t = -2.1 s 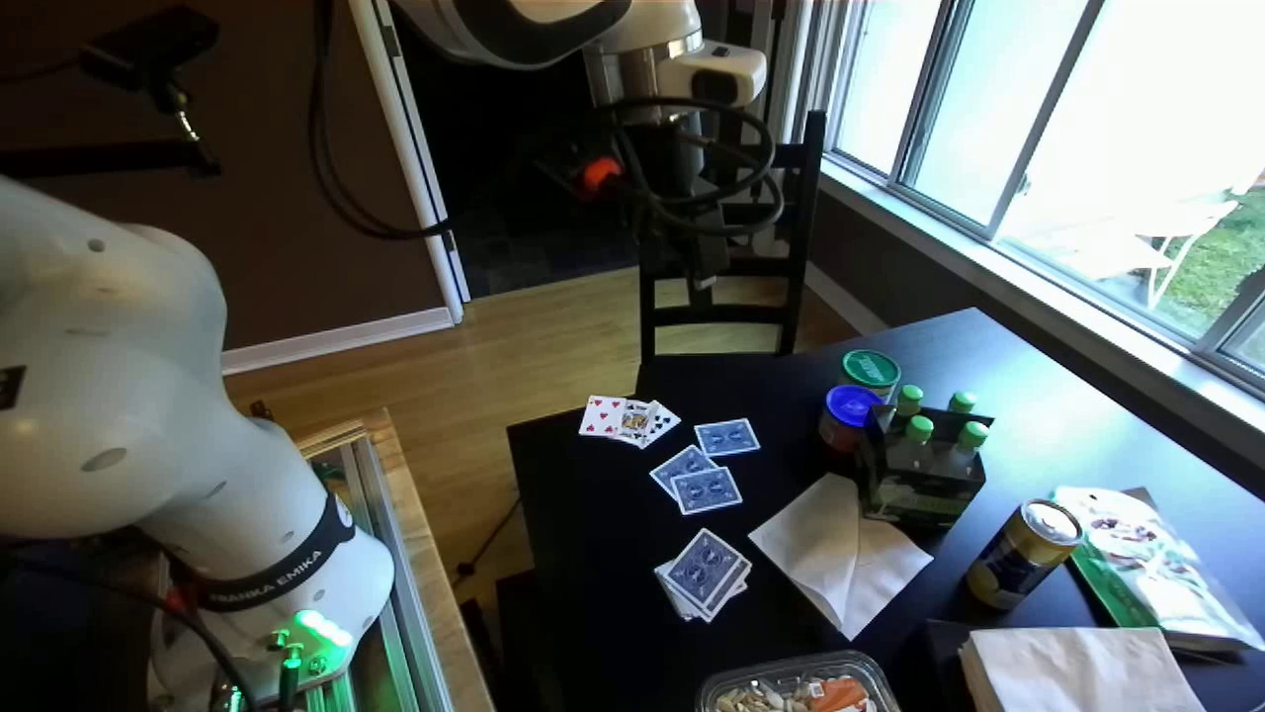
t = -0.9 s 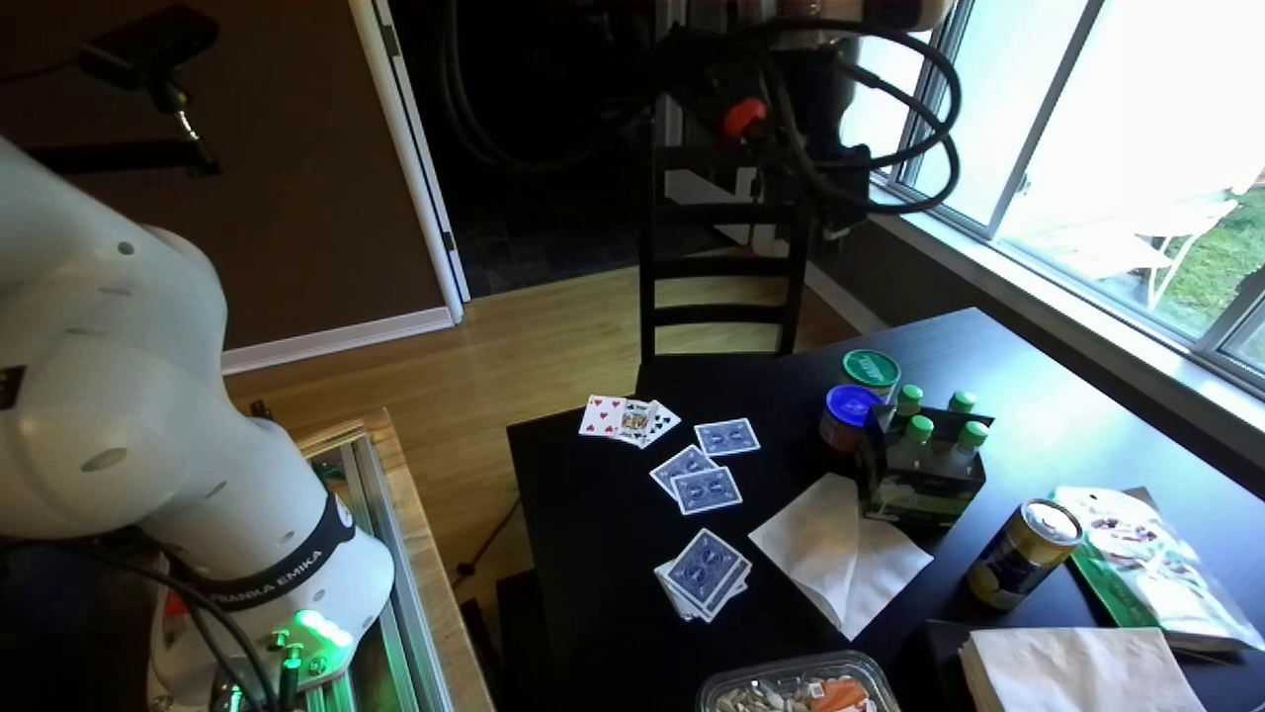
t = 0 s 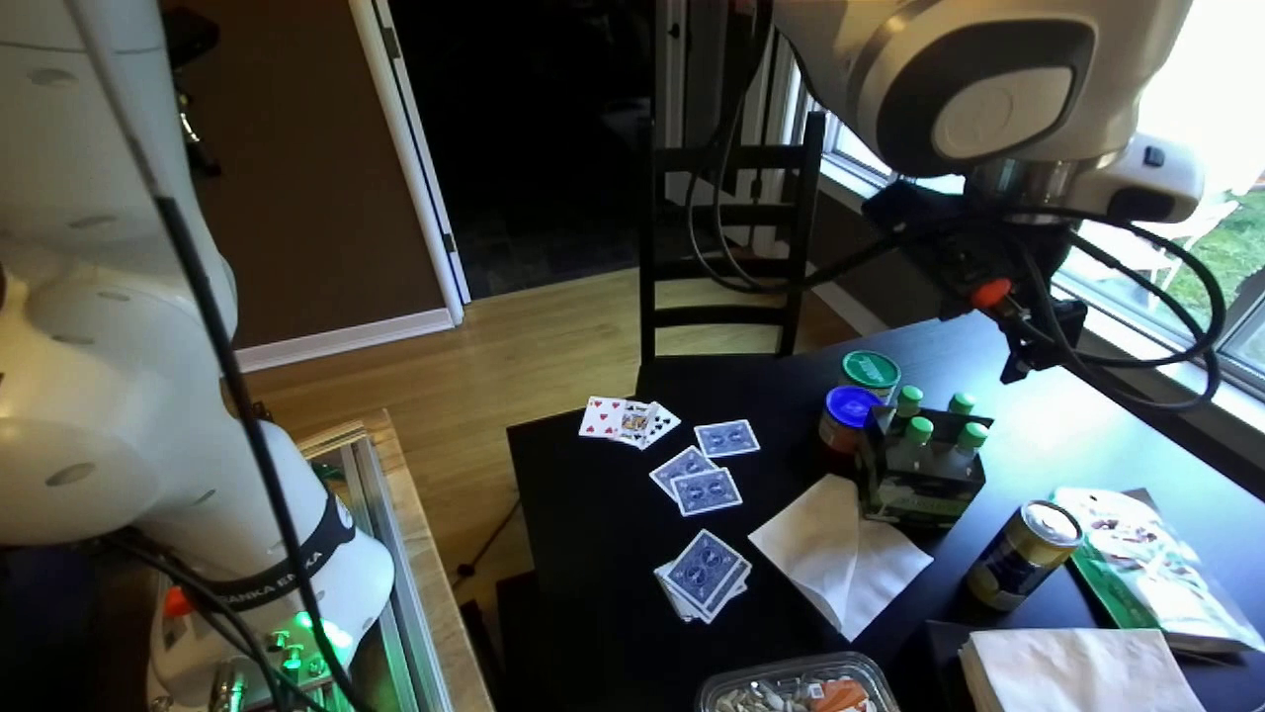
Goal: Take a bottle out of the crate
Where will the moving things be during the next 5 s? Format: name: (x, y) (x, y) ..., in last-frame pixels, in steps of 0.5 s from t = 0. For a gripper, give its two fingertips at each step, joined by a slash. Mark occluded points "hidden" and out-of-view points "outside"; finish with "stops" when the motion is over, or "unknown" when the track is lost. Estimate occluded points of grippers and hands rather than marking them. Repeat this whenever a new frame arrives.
pale bottle with green cap: (945, 441) (945, 441) (945, 441) (945, 441) (945, 441) (945, 441) (945, 441) (945, 441) (945, 441) (947, 428) (944, 376)
dark cardboard bottle crate: (919, 473) (919, 473) (919, 473) (919, 473) (919, 473) (919, 473) (919, 473) (919, 473) (919, 473) (910, 463) (894, 445)
pale bottle with green cap: (895, 435) (895, 435) (895, 435) (895, 435) (895, 435) (895, 435) (895, 435) (895, 435) (895, 435) (891, 426) (884, 407)
pale bottle with green cap: (901, 469) (901, 469) (901, 469) (901, 469) (901, 469) (901, 469) (901, 469) (901, 469) (901, 469) (886, 449) (866, 428)
pale bottle with green cap: (951, 475) (951, 475) (951, 475) (951, 475) (951, 475) (951, 475) (951, 475) (951, 475) (951, 475) (923, 465) (897, 451)
gripper: (1012, 378)/(954, 321) (1020, 415)/(958, 360) (1017, 425)/(949, 372) (1029, 447)/(946, 403) (1027, 444)/(945, 411) (1001, 450)/(963, 435) (1006, 455)/(963, 439) (1003, 454)/(953, 438) (983, 447)/(958, 440) (983, 432)/(958, 425) (974, 347)/(947, 341)

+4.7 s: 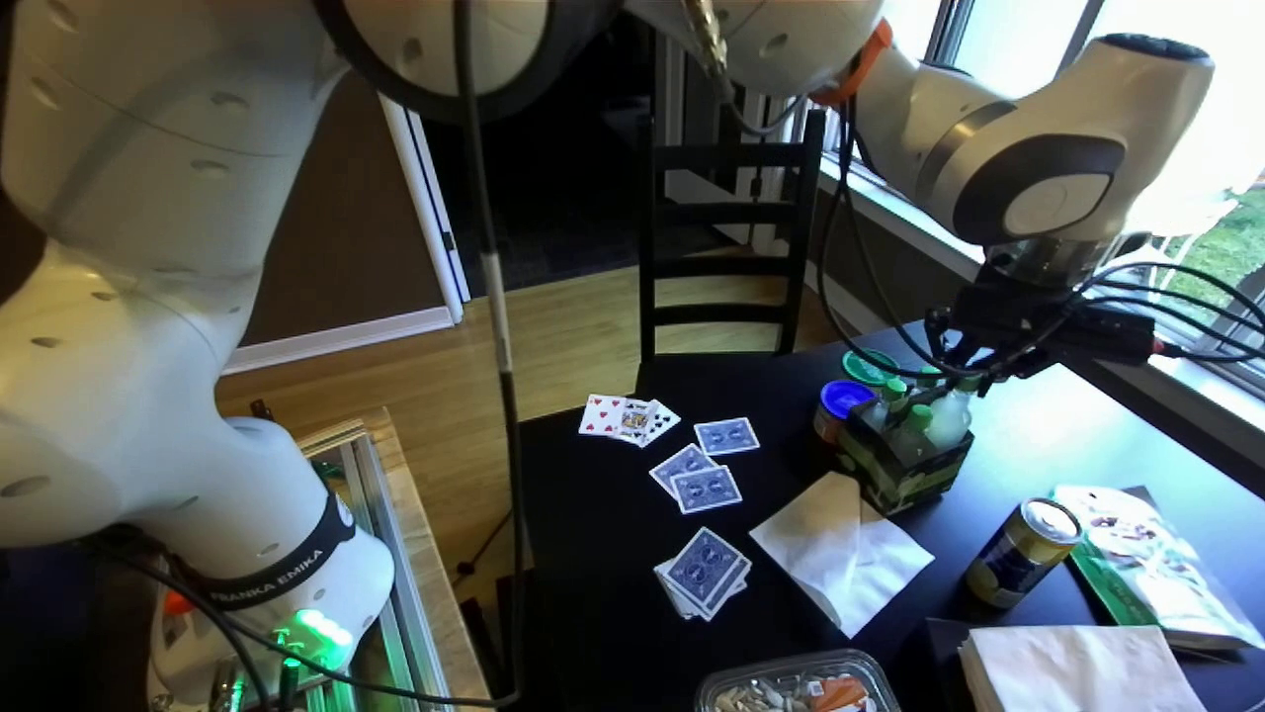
pale bottle with green cap: (949, 417) (931, 348) (884, 310) (816, 308) (765, 342) (737, 370) (719, 385) (715, 383) (717, 376) (728, 369) (739, 376)
tub with blue lid: (844, 413) (826, 403) stops
gripper: (979, 394)/(952, 388) (964, 313)/(936, 308) (900, 266)/(874, 262) (828, 277)/(805, 272) (783, 313)/(762, 306) (758, 342)/(739, 336) (735, 356)/(717, 351) (731, 351)/(713, 348) (731, 346)/(713, 342) (743, 331)/(725, 327) (758, 344)/(740, 338)

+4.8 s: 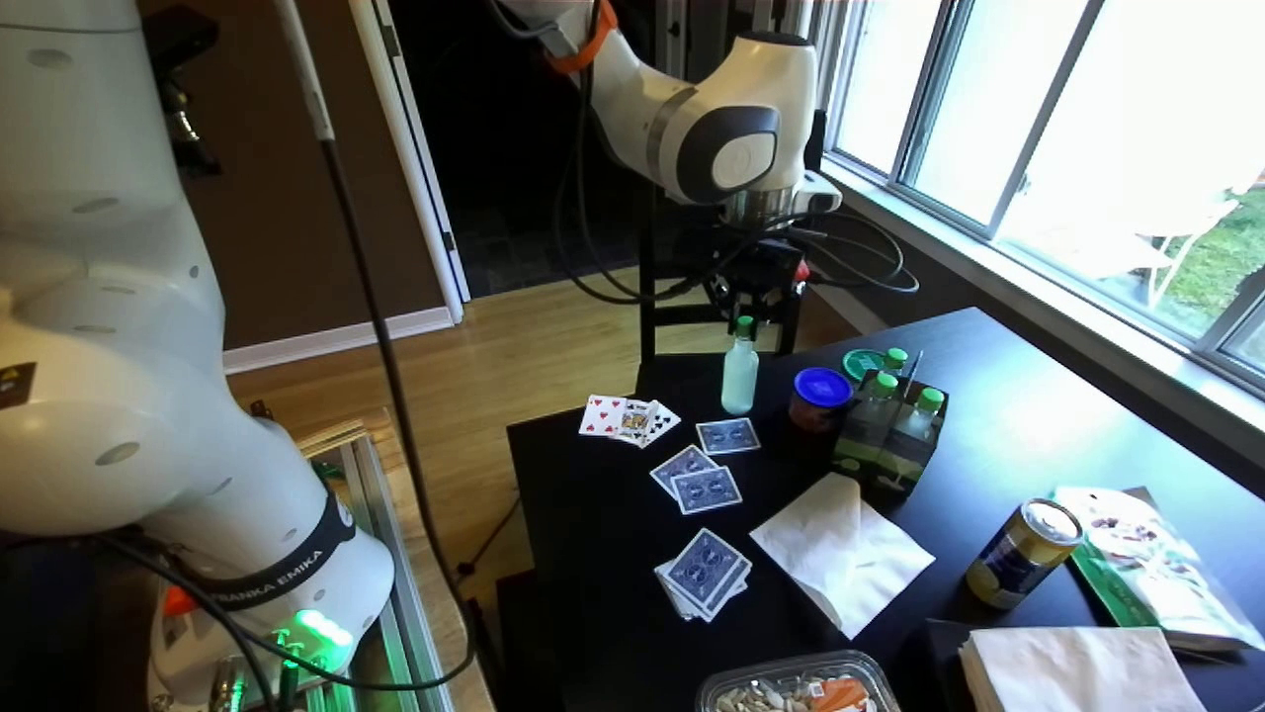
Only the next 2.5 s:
pale bottle with green cap: (739, 370) (738, 385) (736, 397) stops
gripper: (755, 337)/(736, 332) (758, 352)/(739, 346) (754, 366)/(736, 359) (762, 368)/(730, 356) (768, 323)/(714, 294) (842, 292)/(787, 239)

